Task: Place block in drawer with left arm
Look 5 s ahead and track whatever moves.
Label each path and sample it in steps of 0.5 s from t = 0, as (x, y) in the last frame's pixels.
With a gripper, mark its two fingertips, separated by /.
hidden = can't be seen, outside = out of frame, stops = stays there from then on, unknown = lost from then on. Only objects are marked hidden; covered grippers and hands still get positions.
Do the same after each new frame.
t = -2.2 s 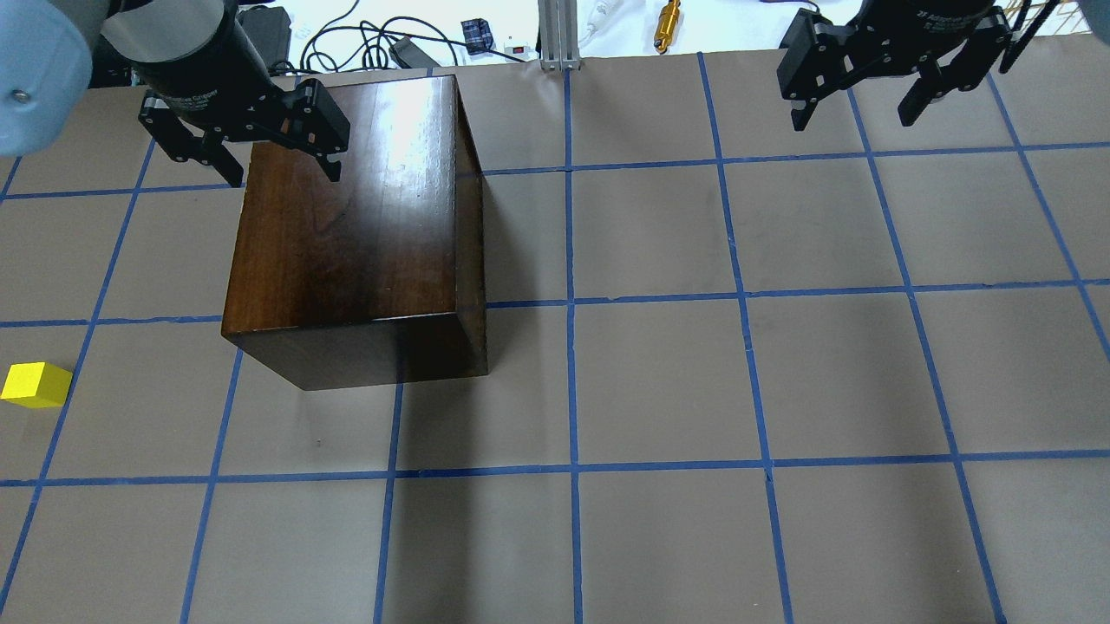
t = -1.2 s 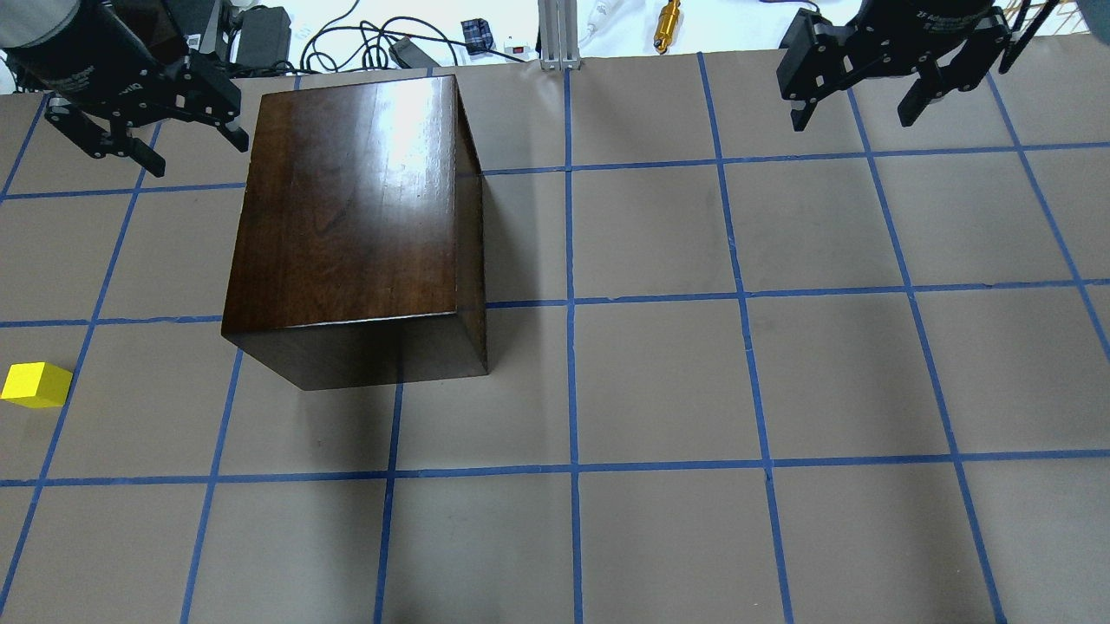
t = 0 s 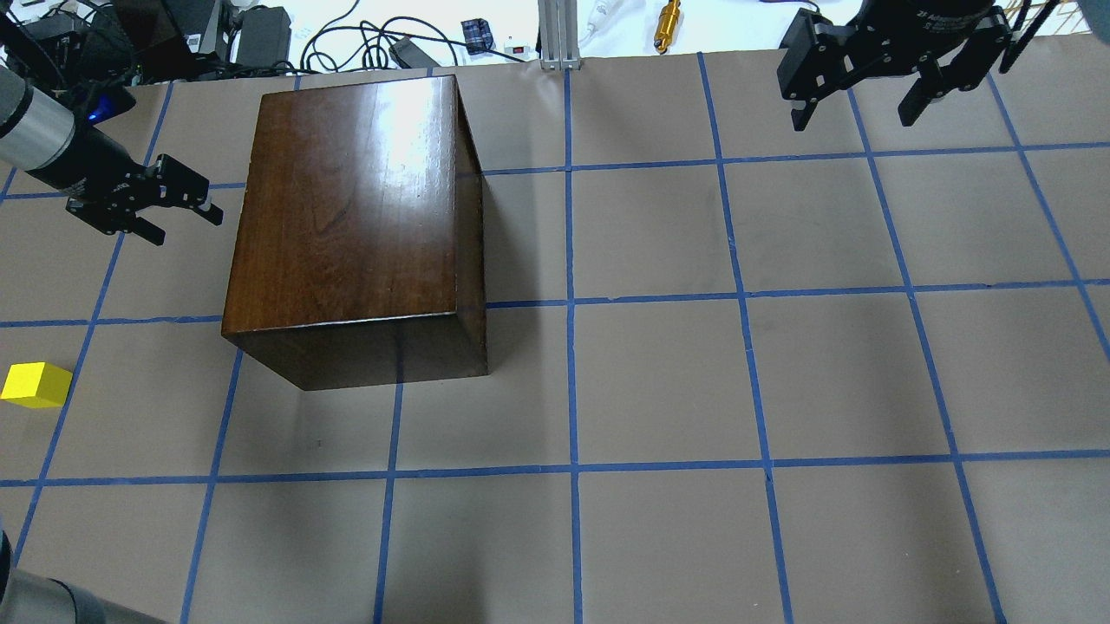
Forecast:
wooden drawer with metal handle: hidden hidden hidden hidden (307, 237) (297, 238) (278, 240) (253, 243) (235, 245) (225, 246) (222, 246)
left gripper: (160, 241)/(220, 220) (178, 248)/(232, 225) (194, 252)/(240, 225) (198, 254)/(242, 226) (197, 253)/(238, 226) (180, 251)/(226, 226) (158, 253)/(207, 228) (135, 260)/(182, 233) (117, 265)/(163, 237) (105, 269)/(150, 239) (97, 266)/(145, 240)

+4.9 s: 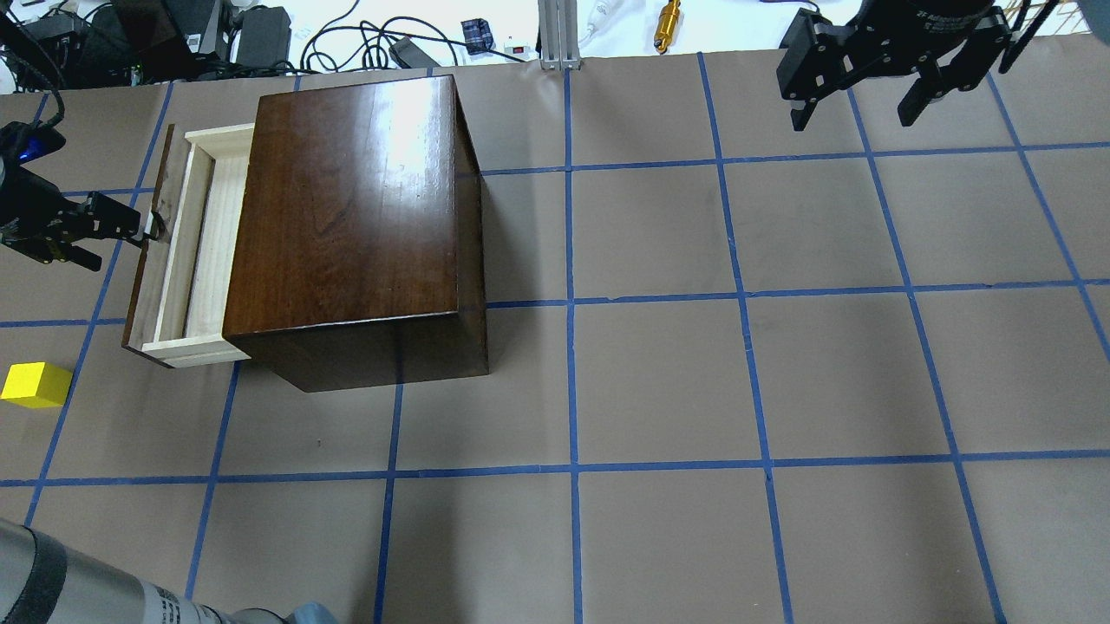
left gripper: (99, 267)/(146, 239) (88, 261)/(144, 241) outside outside outside (2, 407)/(5, 343) (12, 408)/(22, 345) (20, 410)/(32, 346) (29, 412)/(44, 351) (37, 412)/(52, 357) outside

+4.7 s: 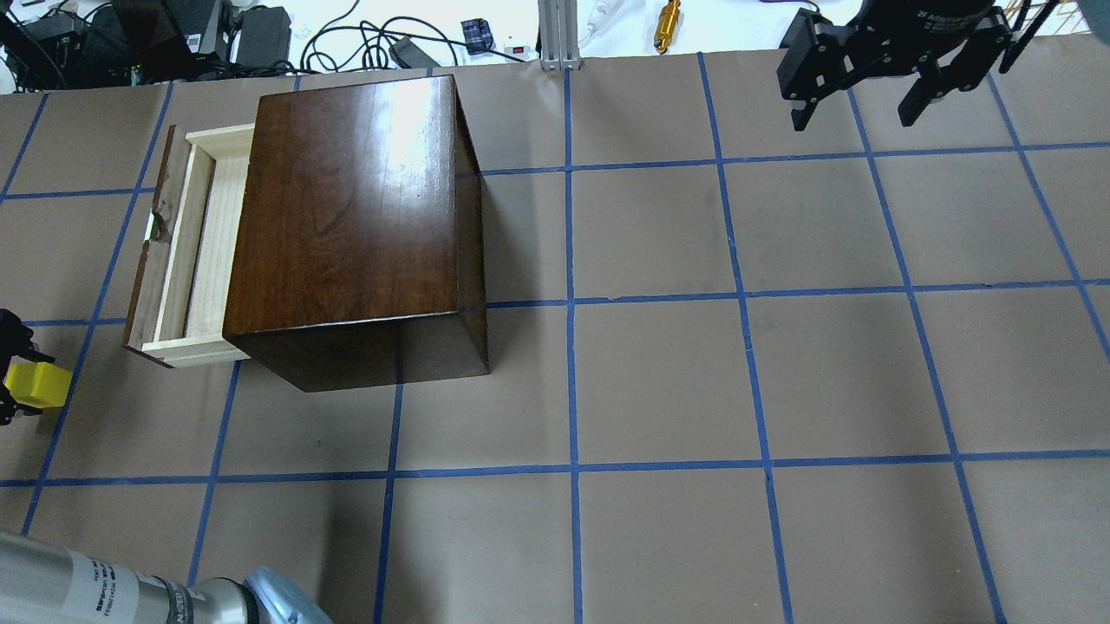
yellow block: (36, 385) (21, 370) (5, 355) (2, 314) (30, 260) (110, 224) (159, 224) (193, 225) (203, 230) (214, 236) (219, 241)
left gripper: (40, 411)/(54, 359) outside outside outside outside (116, 246)/(106, 193) (163, 246)/(155, 194) (197, 247)/(190, 196) (207, 250)/(201, 199) (216, 254)/(214, 204) (201, 242)/(206, 190)

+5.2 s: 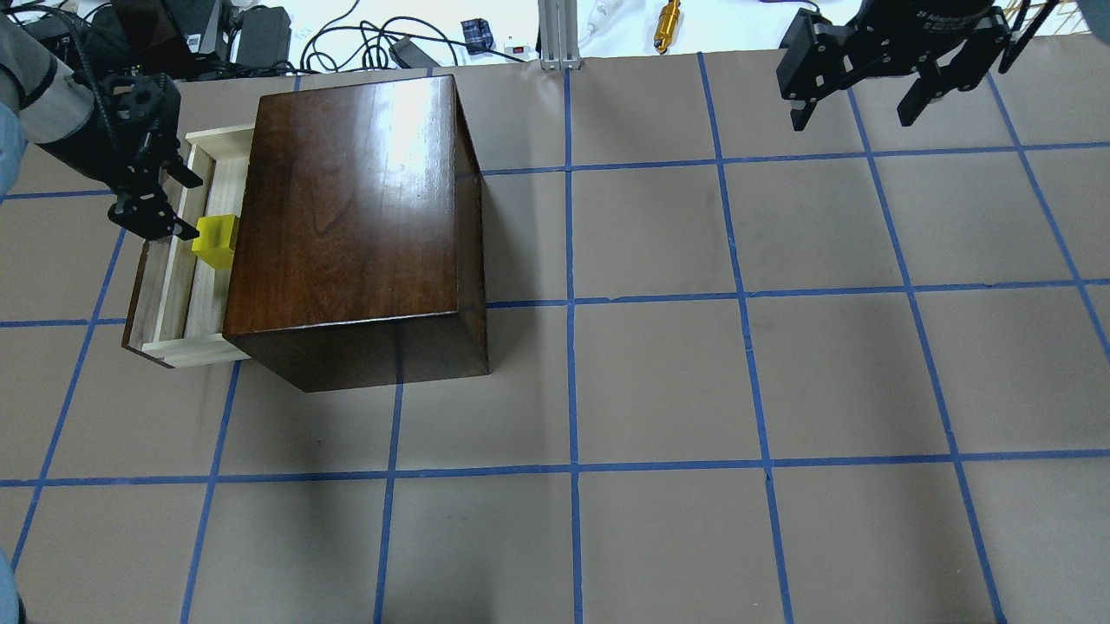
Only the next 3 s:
left gripper: (194, 236)/(199, 182) (185, 210)/(179, 165) (208, 182)/(244, 180) (246, 164)/(317, 179) (262, 150)/(355, 147) (231, 137)/(328, 129) (234, 149)/(333, 142)

